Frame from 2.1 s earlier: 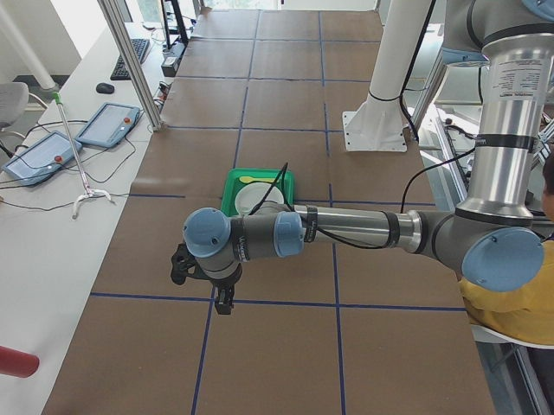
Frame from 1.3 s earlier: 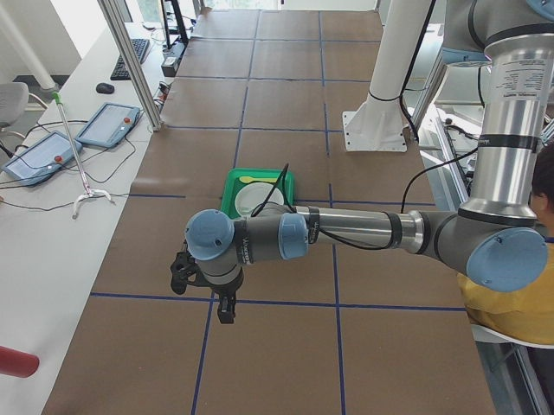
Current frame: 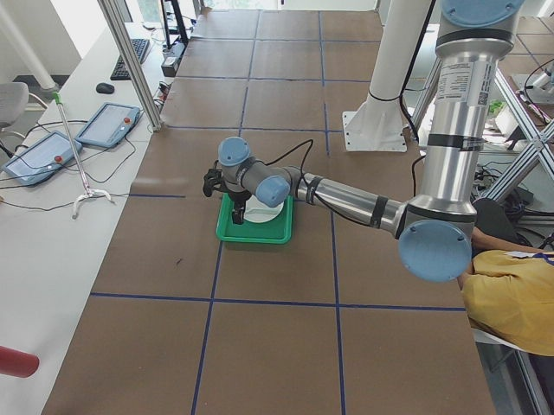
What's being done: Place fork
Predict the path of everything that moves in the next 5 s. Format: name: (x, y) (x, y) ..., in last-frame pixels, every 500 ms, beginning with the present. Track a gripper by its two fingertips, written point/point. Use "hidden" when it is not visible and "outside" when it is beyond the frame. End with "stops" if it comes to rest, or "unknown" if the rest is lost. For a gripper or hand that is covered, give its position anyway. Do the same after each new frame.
black robot gripper: (237, 224)/(238, 220) (243, 220)/(244, 216) (250, 216)/(250, 212) (255, 213)/(255, 209) stops

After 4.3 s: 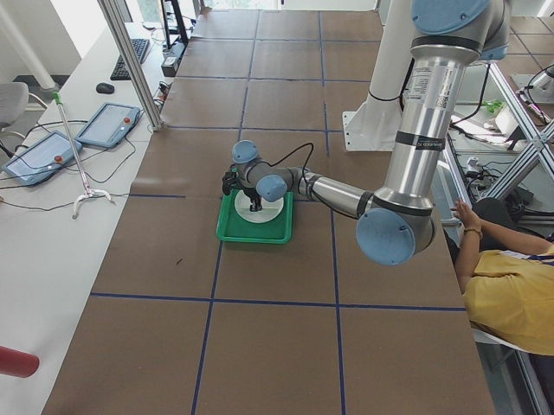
pale plastic fork: (259, 209) (259, 210) (259, 210) (259, 211) (258, 212) (257, 213) (255, 217) (253, 226) (250, 234) hidden hidden
black robot gripper: (255, 211)/(255, 209) (256, 212)/(256, 210) (256, 213)/(256, 211) (256, 214)/(256, 212) (255, 215)/(255, 213) (253, 216)/(253, 214) (251, 220)/(251, 217) (245, 228)/(246, 225) (240, 235)/(241, 232) (223, 264)/(225, 260) (207, 292)/(210, 287)

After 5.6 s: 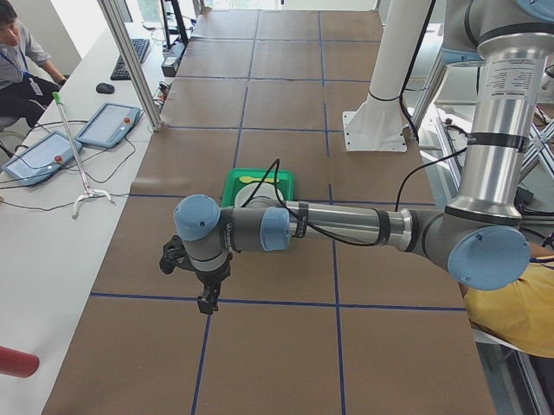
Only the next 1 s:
black robot gripper: (205, 314)/(209, 309) (210, 310)/(213, 304) (215, 306)/(217, 300)

